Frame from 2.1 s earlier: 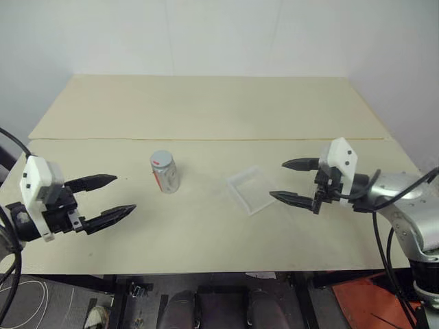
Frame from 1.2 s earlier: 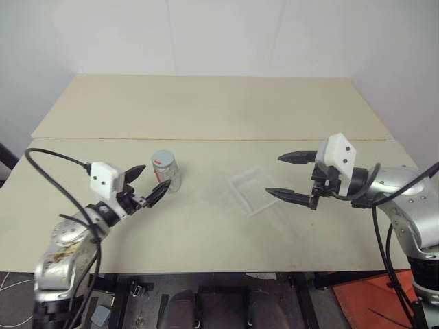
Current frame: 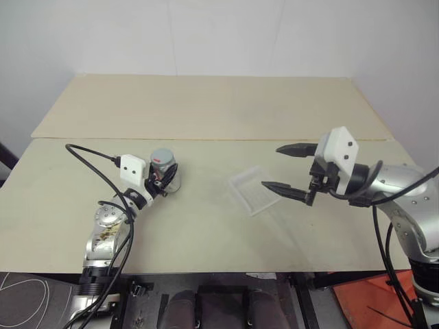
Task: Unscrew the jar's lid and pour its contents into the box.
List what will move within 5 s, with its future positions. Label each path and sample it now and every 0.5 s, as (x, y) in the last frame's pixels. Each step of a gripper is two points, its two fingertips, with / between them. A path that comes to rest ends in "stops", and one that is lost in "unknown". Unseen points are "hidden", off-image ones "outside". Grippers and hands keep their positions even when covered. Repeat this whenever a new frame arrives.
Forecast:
silver jar with red stripe: (166, 173) (182, 166) (203, 160) (206, 165) (206, 183) (208, 172) (207, 162) (198, 162) (195, 162) (205, 158) (200, 158)
grey lid with red arrow: (162, 158) (179, 147) (200, 140) (206, 146) (209, 160) (209, 150) (206, 141) (196, 139) (191, 138) (203, 134) (198, 135)
left gripper: (156, 159)/(178, 164) (177, 150)/(195, 161) (202, 142)/(216, 161) (208, 148)/(220, 170) (213, 162)/(220, 191) (211, 153)/(221, 178) (207, 144)/(221, 167) (197, 143)/(212, 163) (195, 143)/(210, 162) (204, 140)/(218, 161) (199, 140)/(214, 160)
right gripper: (275, 151)/(261, 182) (235, 126)/(221, 160) (200, 119)/(188, 147) (191, 133)/(190, 159) (182, 149)/(204, 183) (185, 132)/(191, 171) (193, 119)/(182, 155) (202, 119)/(189, 150) (242, 109)/(226, 135) (195, 113)/(180, 145) (204, 112)/(189, 143)

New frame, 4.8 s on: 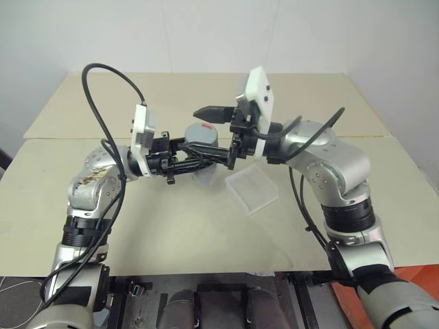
silver jar with red stripe: (203, 158) (196, 156) (197, 158) (198, 159) (199, 161) (198, 161) (202, 154) (232, 141) (262, 144) (265, 135) (233, 136)
grey lid with red arrow: (202, 135) (193, 134) (194, 135) (196, 126) (198, 117) (246, 119) (290, 173) (302, 187) stops
left gripper: (202, 141)/(216, 162) (195, 138)/(211, 157) (196, 140)/(211, 159) (197, 142)/(212, 161) (198, 143)/(213, 164) (198, 144)/(213, 164) (201, 138)/(216, 157) (240, 127)/(232, 144) (271, 146)/(274, 153) (276, 141)/(282, 142) (240, 133)/(250, 135)
right gripper: (193, 114)/(178, 145) (221, 110)/(207, 140) (230, 121)/(217, 151) (215, 114)/(204, 140) (201, 107)/(191, 129) (242, 112)/(232, 126) (288, 167)/(278, 174) (294, 163)/(278, 177) (289, 168)/(275, 186) (289, 171)/(275, 190) (286, 165)/(272, 185)

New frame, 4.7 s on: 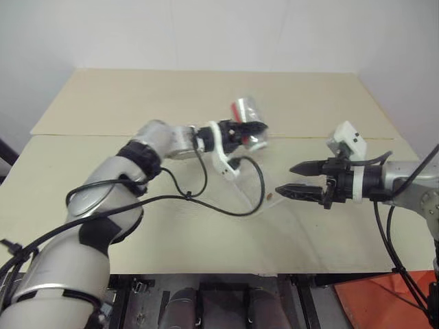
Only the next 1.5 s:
silver jar with red stripe: (249, 124) (223, 143) (201, 160) (200, 168)
left gripper: (263, 127)/(268, 126) (224, 137)/(238, 141) (193, 148)/(215, 157) (191, 159)/(214, 175)
right gripper: (289, 170)/(275, 189) (284, 162)/(269, 182) (280, 156)/(265, 176) (280, 160)/(265, 181)

